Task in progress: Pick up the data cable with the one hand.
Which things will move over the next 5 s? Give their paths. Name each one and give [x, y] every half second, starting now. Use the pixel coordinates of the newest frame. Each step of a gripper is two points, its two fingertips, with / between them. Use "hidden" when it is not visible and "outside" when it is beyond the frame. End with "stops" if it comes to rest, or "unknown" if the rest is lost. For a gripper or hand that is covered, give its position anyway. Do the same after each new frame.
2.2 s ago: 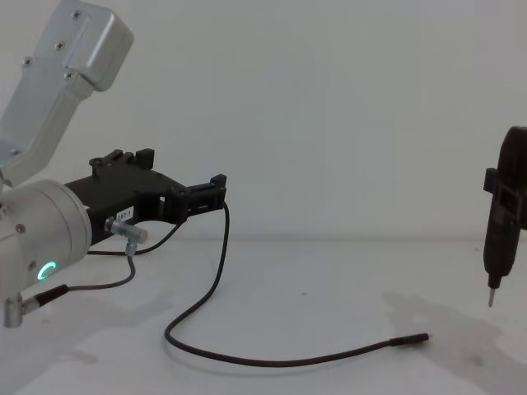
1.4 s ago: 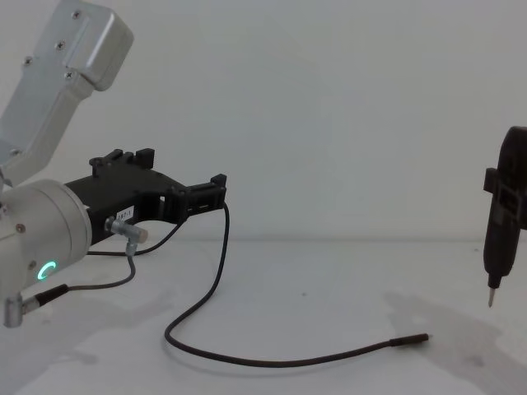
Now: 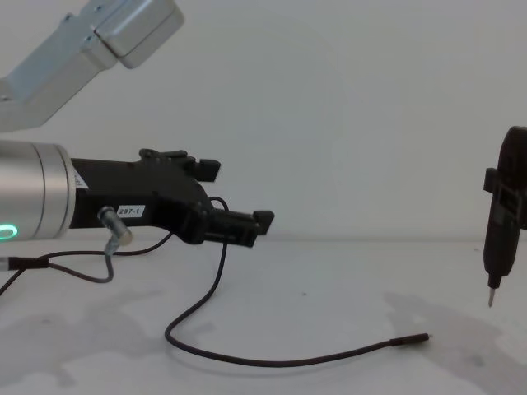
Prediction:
black data cable: [215, 285] [215, 285] [215, 285] [215, 285] [215, 285] [215, 285] [215, 285] [213, 284] [210, 283] [207, 282] [204, 281]
left gripper: [212, 170]/[266, 221] [235, 205]/[284, 256] [259, 239]/[305, 290] [277, 263]/[326, 313] [283, 284]/[333, 335] [286, 296]/[336, 349] [289, 303]/[339, 359] [292, 310]/[335, 358] [294, 316]/[330, 355] [296, 321]/[325, 352] [297, 324]/[321, 350]

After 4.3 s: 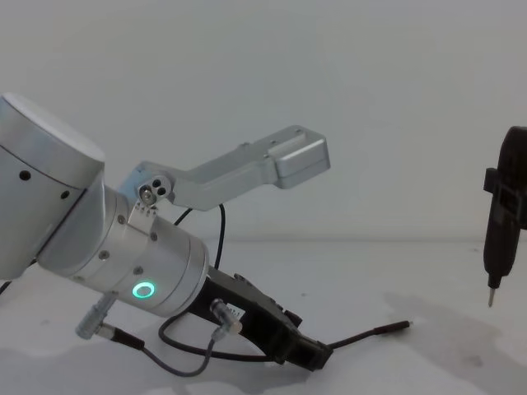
black data cable: [208, 282] [205, 281] [202, 280] [196, 278] [195, 277] [198, 274] [203, 267] [205, 264] stops
black test pen: [506, 210] [506, 210] [506, 210] [506, 210] [506, 209] [502, 178] [493, 134] [483, 122] [479, 136] [477, 151] [475, 158]
left gripper: [296, 320]/[327, 353] [297, 323]/[322, 351] [298, 326]/[318, 349] [300, 331]/[309, 343] [301, 332]/[307, 342] [306, 317]/[313, 328] [315, 294]/[322, 305] [318, 283]/[326, 296] [319, 280]/[328, 293] stops
right gripper: [491, 180]/[508, 197] [491, 180]/[508, 197] [491, 180]/[508, 197] [491, 180]/[508, 197] [491, 179]/[508, 196] [489, 146]/[507, 162] [484, 99]/[502, 111] [475, 86]/[494, 96] [473, 100]/[491, 110] [472, 116]/[490, 125] [470, 123]/[488, 133]

